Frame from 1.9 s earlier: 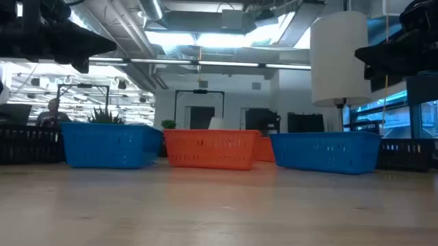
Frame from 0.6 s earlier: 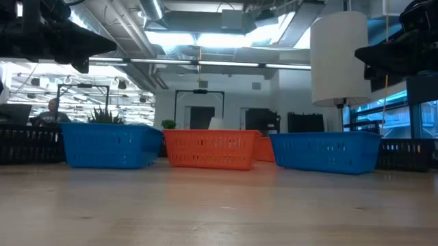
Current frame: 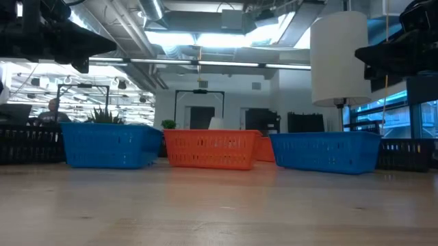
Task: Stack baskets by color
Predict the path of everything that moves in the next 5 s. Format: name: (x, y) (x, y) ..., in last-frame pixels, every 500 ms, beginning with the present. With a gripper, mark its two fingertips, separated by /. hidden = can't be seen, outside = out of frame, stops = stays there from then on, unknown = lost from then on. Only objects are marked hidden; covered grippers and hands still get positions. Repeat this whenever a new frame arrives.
robot's left gripper: (113, 43)/(113, 43) (113, 37)/(113, 37) outside (60, 21)/(60, 21) (25, 20)/(25, 20) outside outside outside outside outside outside
robot's right gripper: (357, 52)/(356, 53) (357, 50)/(356, 51) (355, 50)/(354, 51) (355, 50)/(354, 51) (355, 47)/(354, 47) (355, 46)/(354, 46) (355, 44)/(354, 45) stops

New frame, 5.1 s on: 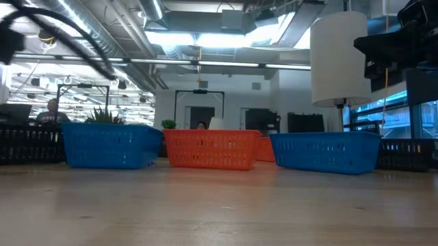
blue plastic basket: hidden (65, 31) (104, 73) (118, 102) (115, 120) (112, 137) (111, 140) stops
robot's left gripper: outside (38, 70)/(38, 70) (116, 84)/(116, 84) (114, 103)/(114, 103) (110, 112)/(112, 112) (122, 94)/(126, 94) (127, 65)/(130, 65) (115, 42)/(118, 42) (110, 31)/(112, 31) (106, 30)/(109, 29) (106, 30)/(108, 29)
robot's right gripper: (355, 41)/(354, 42) (355, 33)/(354, 34) (351, 40)/(350, 40) (350, 40)/(349, 40) (350, 40)/(350, 40) (351, 28)/(351, 29) outside (349, 31)/(349, 31) (316, 56)/(321, 65) (305, 129)/(312, 133) (310, 155)/(311, 155)

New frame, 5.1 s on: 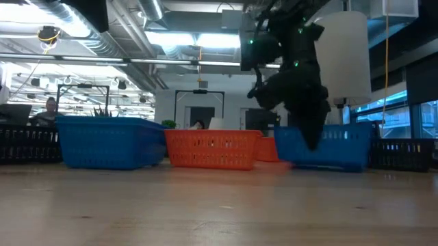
blue plastic basket: (110, 146) (110, 146) (110, 146) (111, 146) (117, 146) (124, 146) (126, 146) stops
blue plastic basket: (111, 140) (111, 140) (111, 140) (112, 140) (118, 141) (124, 141) (126, 141) stops
blue plastic basket: (324, 146) (285, 110) (247, 74) (216, 50) (189, 53) (163, 56) (143, 87) (141, 104) (129, 135) stops
orange plastic basket: (212, 149) (212, 149) (212, 149) (213, 149) (214, 149) (216, 149) (217, 149) (219, 149) (223, 149) stops
robot's left gripper: (104, 31)/(106, 30) (61, 61)/(63, 60) (60, 96)/(63, 92) (43, 128)/(45, 126) (56, 124)/(59, 122) outside outside outside outside (17, 40)/(19, 35) (12, 72)/(16, 69)
robot's right gripper: (314, 148)/(315, 148) (266, 79)/(266, 79) (223, 54)/(223, 54) (222, 53)/(222, 53) (216, 50)/(216, 50) (185, 57)/(185, 57) (168, 111)/(168, 111) (175, 116)/(171, 114) (175, 101)/(167, 97) (198, 17)/(192, 20) outside

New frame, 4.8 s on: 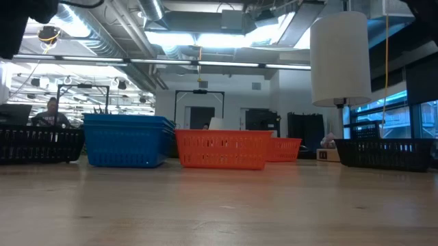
black plastic basket: (32, 145) (32, 145) (34, 145) (34, 141) (86, 118) (137, 95) (174, 95) (181, 122) (179, 131) (180, 136) (180, 140)
robot's left gripper: (9, 57)/(12, 53) (14, 98)/(18, 96) (19, 130)/(23, 129) (18, 143)/(21, 142) (63, 97)/(64, 97) (129, 57)/(129, 57) (173, 79)/(173, 79) (172, 107)/(172, 107) (174, 113)/(172, 114) (179, 91)/(178, 91) (174, 48)/(174, 48)
robot's right gripper: outside outside outside outside outside outside outside outside outside (305, 13)/(307, 18) (350, 68)/(355, 71)

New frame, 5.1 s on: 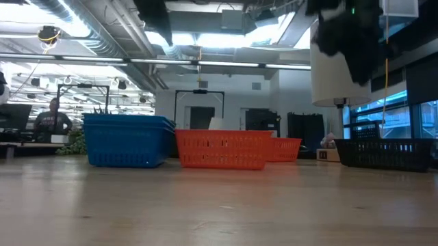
black plastic basket: (180, 141) (180, 141) (180, 141) (180, 141) (180, 141) (181, 141) (188, 141) stops
black plastic basket: (385, 154) (385, 154) (381, 152) (354, 135) (299, 99) (255, 71) (251, 73) (229, 80) (205, 100) (198, 110) (196, 120)
black plastic basket: (178, 146) (178, 146) (178, 146) (178, 146) (178, 146) (180, 146) (188, 146) (192, 146) stops
robot's left gripper: (172, 42)/(172, 41) (170, 34)/(170, 33) (170, 34)/(170, 33) (158, 43)/(158, 42) (148, 90)/(149, 90) (146, 129)/(146, 131) (168, 132)/(168, 133) (152, 86)/(152, 87) (138, 51)/(139, 51) stops
robot's right gripper: (356, 83)/(362, 86) (359, 132)/(364, 134) (367, 155)/(371, 155) (318, 127)/(318, 127) (249, 62)/(249, 62) (239, 67)/(239, 67) (241, 69)/(241, 69) (212, 73)/(212, 73) (181, 96)/(181, 96) (185, 106)/(185, 106) (183, 117)/(183, 117)

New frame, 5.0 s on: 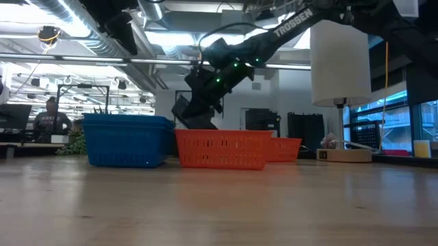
orange plastic basket: (273, 150) (273, 150) (273, 150) (273, 150) (273, 150) (266, 138) (259, 126) (241, 110) (223, 106) (230, 127) (232, 135)
black plastic basket: (196, 120) (205, 122) (195, 138) stops
robot's left gripper: (137, 50)/(138, 51) (137, 50)/(138, 51) (137, 50)/(138, 51) (134, 54)/(135, 54) (133, 56)/(133, 56) (133, 56)/(133, 56) (134, 55)/(135, 55) (130, 58)/(130, 57) (131, 50)/(130, 48) stops
robot's right gripper: (183, 117)/(183, 117) (192, 122)/(192, 122) (195, 110)/(199, 113) (239, 87)/(243, 91) (248, 125)/(254, 127) (249, 150)/(255, 152) (251, 144)/(252, 144) (242, 102)/(242, 102) (220, 108)/(220, 108) (234, 130)/(235, 131) (245, 89)/(246, 90)

